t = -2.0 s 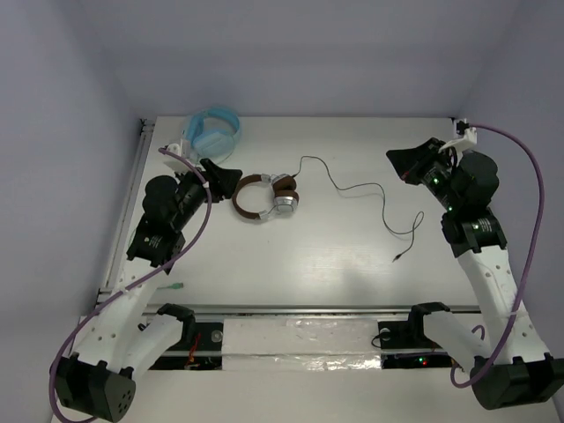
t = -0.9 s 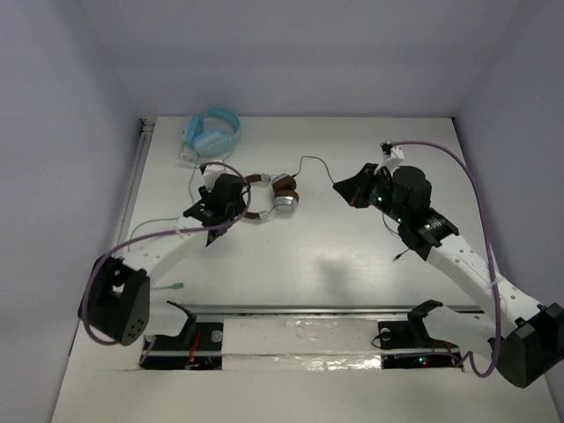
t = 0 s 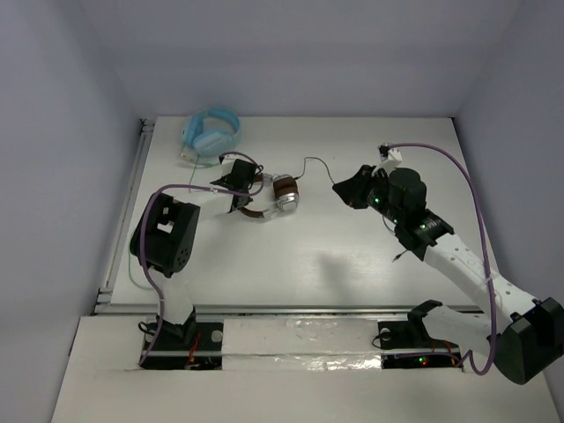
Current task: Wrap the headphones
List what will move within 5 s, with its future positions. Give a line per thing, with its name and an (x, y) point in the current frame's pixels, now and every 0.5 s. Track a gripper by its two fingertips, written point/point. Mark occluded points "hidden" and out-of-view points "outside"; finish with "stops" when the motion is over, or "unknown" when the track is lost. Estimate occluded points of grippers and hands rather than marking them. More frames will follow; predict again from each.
brown and silver headphones: (268, 196) (271, 188) (276, 166) (269, 140) (259, 109) (248, 100) (249, 168) (279, 206) (261, 202) (256, 187) (276, 206)
thin black headphone cable: (379, 196) (376, 199) (369, 209) (363, 201) (355, 203) (348, 182) (359, 164) (324, 167) (312, 182) (319, 199) (330, 201)
robot's left gripper: (237, 201)/(239, 200) (237, 177)/(239, 177) (242, 157)/(244, 157) (237, 127)/(239, 127) (224, 89)/(226, 89) (214, 94)/(216, 93) (214, 174)/(216, 173) (247, 196)/(249, 196) (232, 204)/(234, 204) (213, 191)/(215, 190) (243, 193)/(245, 193)
robot's right gripper: (332, 186)/(333, 186) (321, 186)/(337, 184) (325, 179)/(343, 170) (321, 182)/(334, 174) (321, 188)/(331, 180) (326, 187)/(326, 187) (358, 129)/(358, 129) (305, 122)/(305, 122) (305, 122)/(305, 122) (319, 178)/(319, 178) (321, 150)/(321, 150)

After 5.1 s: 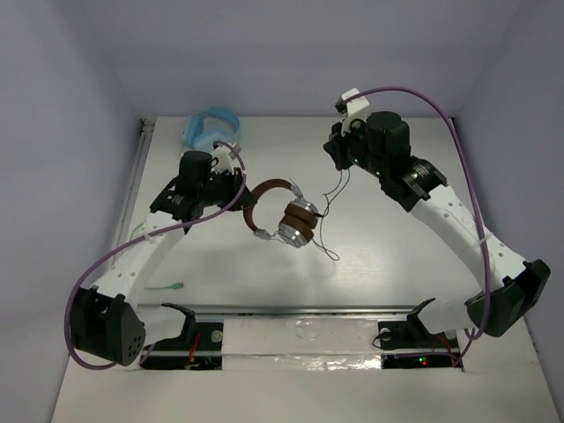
brown and silver headphones: (281, 212) (281, 183) (275, 153) (274, 149) (268, 165) (285, 193) (287, 217) (286, 240) (289, 235) (286, 211) (281, 179)
thin black headphone cable: (332, 200) (323, 223) (313, 211) (304, 213) (302, 216) (304, 232) (310, 248) (316, 262) (319, 251) (317, 232) (308, 211)
robot's left gripper: (255, 199)/(256, 200) (270, 177)/(271, 176) (265, 160)/(266, 159) (244, 160)/(245, 159) (228, 174)/(230, 172) (250, 193)/(252, 193) (259, 202)/(261, 203) (253, 209)/(255, 210) (263, 209)/(265, 210) (267, 195)/(269, 196) (265, 169)/(267, 170)
robot's right gripper: (323, 145)/(323, 145) (324, 177)/(324, 177) (321, 174)/(321, 174) (294, 197)/(294, 197) (291, 223)/(291, 223) (288, 239)/(288, 239) (301, 230)/(301, 230) (318, 226)/(318, 226) (335, 205)/(335, 205) (317, 211)/(318, 211) (295, 225)/(297, 224)

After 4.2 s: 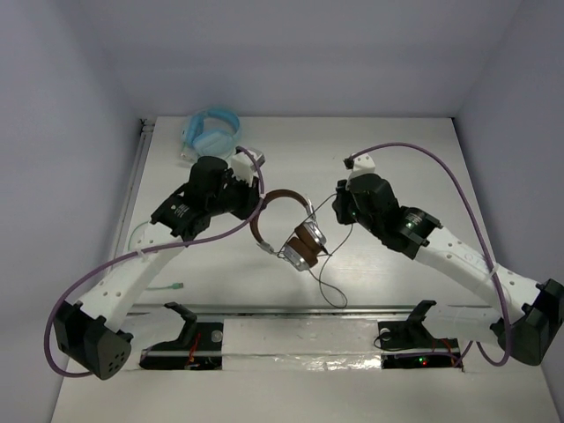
brown and silver headphones: (289, 230) (284, 198) (279, 167) (271, 136) (266, 148) (266, 171) (279, 216) (286, 248) (284, 248) (283, 236) (286, 223)
thin black headphone cable: (322, 244) (313, 224) (305, 203) (295, 180) (291, 185) (289, 201) (297, 227) (304, 244) (308, 245) (309, 238) (305, 227)
robot's left gripper: (265, 204)/(267, 205) (266, 185)/(268, 186) (256, 159)/(258, 159) (232, 134)/(233, 133) (213, 138)/(215, 137) (222, 175)/(224, 174) (241, 218)/(243, 218) (261, 230)/(263, 231) (260, 232)/(262, 233) (261, 218)/(263, 218) (265, 199)/(266, 199)
robot's right gripper: (334, 203)/(335, 203) (308, 217)/(309, 217) (294, 232)/(297, 230) (294, 250)/(296, 249) (289, 269)/(289, 269) (285, 263)/(285, 263) (292, 241)/(292, 241) (297, 235)/(297, 235) (326, 221)/(326, 221) (330, 221)/(330, 221) (306, 222)/(307, 222)

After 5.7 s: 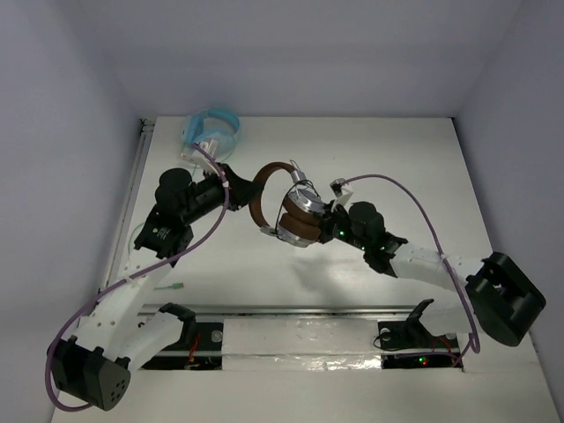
brown and silver headphones: (287, 205) (288, 197) (288, 180) (280, 168) (283, 177) (291, 200) (297, 217) (301, 231) (308, 240) (320, 235) (335, 219)
thin black headphone cable: (298, 210) (297, 201) (296, 188) (291, 182) (293, 188) (300, 204) (305, 217) (312, 233) (315, 240) (327, 237) (344, 222)
robot's left gripper: (261, 185)/(262, 185) (263, 181)/(264, 181) (261, 164)/(263, 163) (246, 164)/(247, 163) (243, 179)/(245, 179) (258, 203)/(260, 203) (265, 221)/(266, 220) (266, 231)/(268, 230) (270, 242)/(272, 242) (281, 232)/(284, 232) (308, 199)/(310, 199)
robot's right gripper: (294, 226)/(298, 225) (297, 218)/(299, 217) (296, 222)/(296, 222) (283, 247)/(283, 247) (273, 249)/(273, 249) (274, 228)/(274, 228) (280, 208)/(282, 208) (287, 192)/(293, 195) (294, 185)/(304, 189) (327, 164)/(327, 164) (372, 190)/(372, 190)

